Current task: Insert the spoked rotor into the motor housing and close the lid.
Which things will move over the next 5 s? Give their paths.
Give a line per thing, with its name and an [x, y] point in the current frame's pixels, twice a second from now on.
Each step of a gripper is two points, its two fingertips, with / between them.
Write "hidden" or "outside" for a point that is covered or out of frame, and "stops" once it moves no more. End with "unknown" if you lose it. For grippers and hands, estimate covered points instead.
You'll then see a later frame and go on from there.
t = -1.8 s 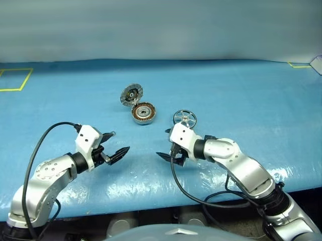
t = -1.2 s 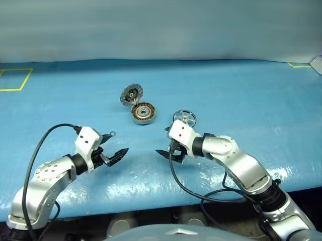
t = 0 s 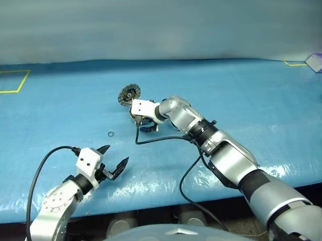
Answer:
motor housing with copper coils: [141, 113] [143, 124] [144, 137] [142, 149] stops
round hinged metal lid: [129, 95] [132, 105] [135, 119] [133, 129] [127, 129] stops
left gripper: [110, 145]/[129, 157] [112, 143]/[131, 156] [112, 142]/[131, 156] [113, 144]/[131, 158] [115, 144]/[132, 158] [118, 146]/[135, 161] [122, 149]/[139, 165] stops
right gripper: [142, 109]/[139, 129] [143, 124]/[140, 133] [145, 138]/[142, 147] [143, 149]/[139, 160] [144, 143]/[138, 158] [159, 131]/[152, 143] [175, 118]/[167, 129] [183, 112]/[176, 120] [182, 114]/[176, 123] [181, 115]/[176, 126] [177, 119]/[173, 130]

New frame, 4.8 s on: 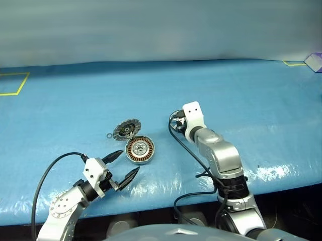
spoked rotor: [180, 122] [167, 130] [151, 140] [142, 143] [142, 139] [142, 136] [162, 131] [177, 130] stops
left gripper: [124, 150]/[140, 167] [119, 149]/[137, 165] [115, 148]/[133, 162] [114, 148]/[132, 163] [116, 149]/[134, 164] [118, 149]/[136, 164] [120, 150]/[137, 165] [120, 149]/[136, 165] [112, 146]/[129, 160] [99, 137]/[117, 147] [97, 130]/[114, 139]
right gripper: [180, 116]/[176, 128] [170, 126]/[165, 135] [156, 137]/[152, 145] [148, 141]/[145, 148] [148, 138]/[144, 145] [148, 135]/[144, 141] [166, 130]/[162, 136] [182, 128]/[176, 136] [179, 127]/[170, 138] [172, 127]/[161, 140] [168, 127]/[155, 141]

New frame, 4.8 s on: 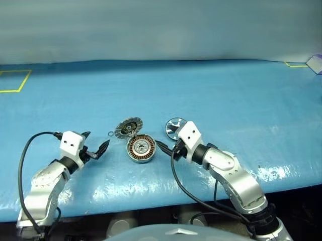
small metal washer: [110, 134] [110, 134] [112, 135] [113, 145] [122, 174] [135, 156] [140, 148] [142, 145] [143, 148] stops
left gripper: [91, 132]/[110, 140] [106, 128]/[121, 139] [113, 132]/[120, 138] [111, 143]/[116, 146] [121, 171]/[125, 176] [135, 152]/[139, 158] [139, 145]/[142, 150] [141, 141]/[145, 147] [144, 144]/[149, 152] [145, 144]/[156, 158] [147, 151]/[148, 153]
right gripper: [168, 127]/[155, 141] [168, 128]/[154, 141] [168, 128]/[153, 141] [167, 128]/[153, 142] [167, 128]/[153, 141] [168, 129]/[154, 141] [173, 141]/[161, 155] [170, 143]/[158, 156] [171, 141]/[159, 154] [171, 142]/[160, 152] [169, 141]/[163, 146]

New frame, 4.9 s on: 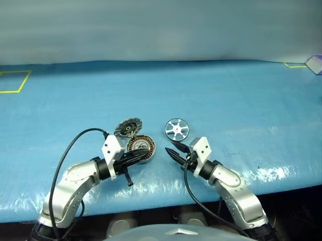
left gripper: [149, 150]/[150, 152] [138, 156]/[140, 158] [127, 158]/[129, 159] [122, 157]/[124, 159] [123, 157]/[125, 159] [124, 158]/[126, 159] [124, 159]/[126, 160] stops
right gripper: [171, 142]/[165, 148] [158, 137]/[156, 140] [150, 142]/[149, 144] [144, 147]/[143, 149] [141, 148]/[139, 150] [140, 145]/[139, 147] [141, 139]/[140, 141] [150, 129]/[149, 131] [178, 129]/[171, 138] [178, 129]/[171, 138] [175, 131]/[172, 136]

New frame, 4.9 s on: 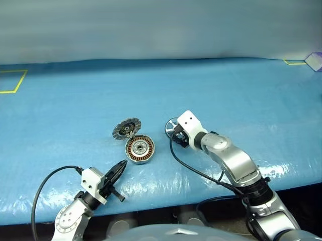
round hinged metal lid: [127, 129] [127, 129] [127, 129] [127, 128] [127, 128] [127, 128] [128, 128] [127, 127] [133, 137] [138, 145] [140, 146]
spoked rotor: [177, 130] [170, 131] [147, 141] [142, 144] [141, 146] [140, 147] [140, 146] [140, 146] [139, 146] hidden hidden
left gripper: [126, 160]/[128, 161] [125, 160]/[127, 162] [124, 161]/[126, 162] [124, 162]/[126, 164] [124, 162]/[126, 164] [113, 155]/[115, 156] [105, 127]/[107, 128] [117, 106]/[119, 108] [136, 127]/[137, 130] [141, 149]/[142, 151] [138, 138]/[138, 140]
right gripper: [176, 132]/[173, 137] [172, 130]/[169, 136] [151, 141]/[148, 146] [146, 144]/[143, 150] [147, 140]/[142, 155] [151, 133]/[144, 150] [158, 138]/[154, 146] [164, 145]/[163, 147] [168, 144]/[167, 146] [168, 141]/[167, 143] [161, 129]/[153, 136]

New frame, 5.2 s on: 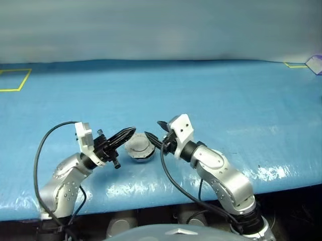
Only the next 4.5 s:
left gripper: [135, 127]/[136, 129] [129, 143]/[131, 144] [124, 158]/[126, 160] [125, 157]/[127, 159] [126, 157]/[128, 159] [126, 159]/[128, 160] [127, 160]/[129, 162] [127, 160]/[129, 162] [110, 144]/[112, 145] [122, 137]/[123, 139]
right gripper: [157, 122]/[144, 132] [149, 129]/[137, 142] [142, 137]/[129, 153] [143, 136]/[131, 150] [145, 133]/[134, 147] [143, 133]/[131, 147] stops

